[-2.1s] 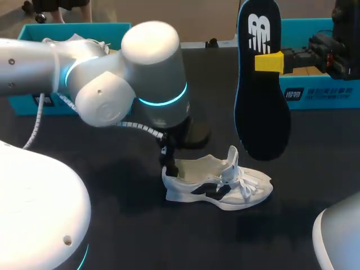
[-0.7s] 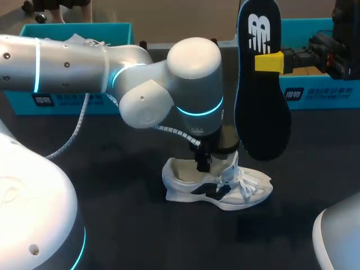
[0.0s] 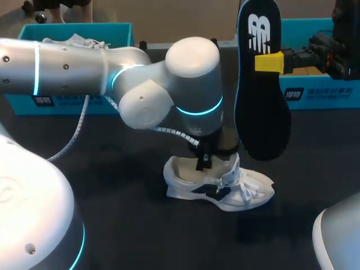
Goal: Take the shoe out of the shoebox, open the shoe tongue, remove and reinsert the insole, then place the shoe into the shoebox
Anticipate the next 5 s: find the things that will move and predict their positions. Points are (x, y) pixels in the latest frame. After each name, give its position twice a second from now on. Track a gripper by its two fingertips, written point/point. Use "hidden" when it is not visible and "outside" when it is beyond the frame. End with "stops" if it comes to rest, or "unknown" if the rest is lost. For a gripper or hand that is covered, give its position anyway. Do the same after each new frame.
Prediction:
white sneaker: (217, 182) (214, 175) (209, 170) (204, 166) (192, 163) (190, 172) (191, 182) (194, 188) (198, 190) (201, 192) (202, 194)
robot's left gripper: (208, 166)/(208, 168) (209, 153)/(208, 155) (204, 146)/(203, 147) (203, 144)/(202, 145) (196, 139)/(194, 140) (193, 150)/(191, 150) (200, 163)/(198, 163) (203, 172)/(202, 172) (207, 174)/(205, 174) (211, 177)/(209, 177) (213, 180)/(212, 180)

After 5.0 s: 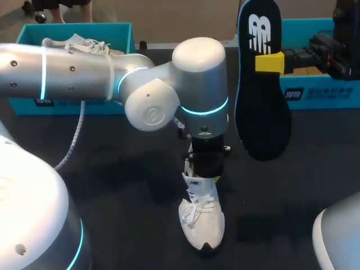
black and blue insole: (261, 81) (261, 81) (261, 81) (261, 81) (261, 81) (261, 82) (264, 84) (270, 85) (273, 88) (272, 89) (263, 102)
robot's left gripper: (213, 180)/(212, 180) (233, 164)/(213, 167) (238, 128)/(210, 143) (229, 121)/(206, 140) (230, 110)/(212, 132) (222, 100)/(212, 123) (220, 96)/(213, 120) stops
robot's right gripper: (255, 65)/(255, 64) (255, 65)/(255, 64) (255, 65)/(255, 64) (255, 65)/(255, 64) (255, 65)/(255, 64) (255, 65)/(255, 64) (259, 65)/(259, 64) (268, 61)/(268, 62) (267, 64)/(266, 64) (262, 64)/(262, 65) (253, 77)/(253, 77)

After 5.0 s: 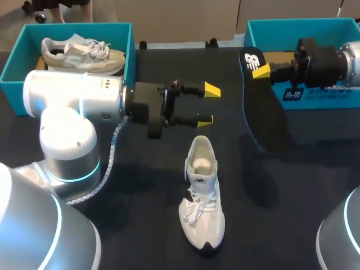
black and blue insole: (263, 102) (254, 101) (247, 102) (240, 102) (240, 102) (240, 103) (242, 100) (235, 102) (223, 106) (215, 103) (209, 94)
robot's left gripper: (220, 95)/(213, 118) (221, 93)/(214, 118) (229, 88)/(224, 114) (234, 87)/(228, 113) (237, 91)/(233, 107) (237, 94)/(234, 103) (238, 97)/(237, 99) (239, 99)/(238, 101) (221, 104)/(220, 106) (211, 98)/(210, 101) (204, 93)/(203, 95)
robot's right gripper: (253, 77)/(253, 77) (248, 75)/(248, 75) (239, 78)/(239, 78) (235, 79)/(235, 80) (235, 78)/(234, 79) (235, 78)/(235, 79) (235, 78)/(235, 79) (237, 75)/(236, 81) (249, 77)/(245, 103) stops

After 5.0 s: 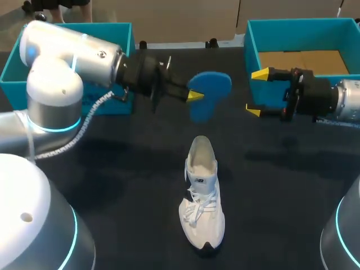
black and blue insole: (209, 94) (205, 89) (201, 93) (197, 98) (193, 102) (199, 107) (199, 109) stops
robot's left gripper: (204, 93)/(203, 95) (201, 90)/(200, 91) (199, 80)/(199, 81) (186, 84)/(186, 84) (190, 92)/(190, 91) (196, 96)/(196, 94) (196, 99)/(196, 98) stops
robot's right gripper: (251, 78)/(247, 105) (251, 78)/(247, 105) (251, 78)/(247, 105) (251, 78)/(247, 105) (251, 78)/(247, 105) (251, 78)/(247, 105) (247, 78)/(249, 105) (229, 57)/(244, 84) (214, 49)/(241, 70) (196, 50)/(230, 62) (178, 57)/(215, 64)

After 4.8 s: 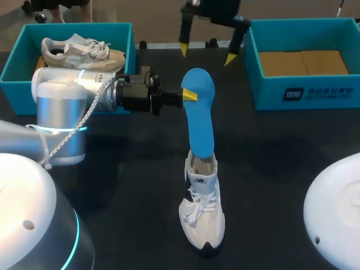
black and blue insole: (200, 110) (200, 110) (200, 110) (200, 110) (200, 110) (200, 110) (198, 101) (197, 85) (198, 71) (197, 70) (193, 76)
robot's left gripper: (196, 99)/(196, 97) (196, 99)/(197, 97) (196, 99)/(197, 97) (196, 99)/(196, 97) (196, 99)/(196, 97) (196, 99)/(197, 97) (195, 93)/(195, 92) (194, 80)/(194, 80) (197, 77)/(197, 78) (193, 71)/(193, 73) (185, 77)/(185, 79)
robot's right gripper: (186, 56)/(222, 63) (173, 53)/(209, 60) (202, 53)/(235, 67) (221, 62)/(248, 82) (231, 69)/(245, 94) (235, 75)/(239, 101) stops

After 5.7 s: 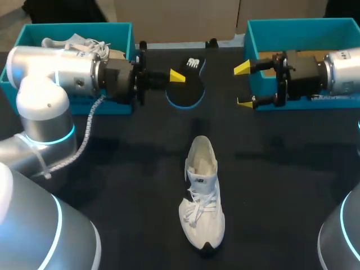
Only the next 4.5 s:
black and blue insole: (187, 84) (193, 88) (199, 88) (203, 86) (206, 84) stops
robot's left gripper: (184, 81)/(184, 83) (190, 85)/(190, 87) (196, 85)/(196, 87) (200, 84)/(200, 85) (204, 82)/(203, 83) (205, 82)/(205, 83) (205, 81)/(205, 83) (205, 82)/(205, 83) (205, 82)/(205, 84) (205, 82)/(204, 88)
robot's right gripper: (234, 74)/(237, 100) (234, 74)/(237, 100) (227, 78)/(232, 102) (214, 86)/(218, 98) (207, 87)/(212, 101) (206, 88)/(209, 101) (207, 90)/(209, 100) (207, 90)/(209, 98) (207, 92)/(208, 96) (207, 93)/(208, 94)

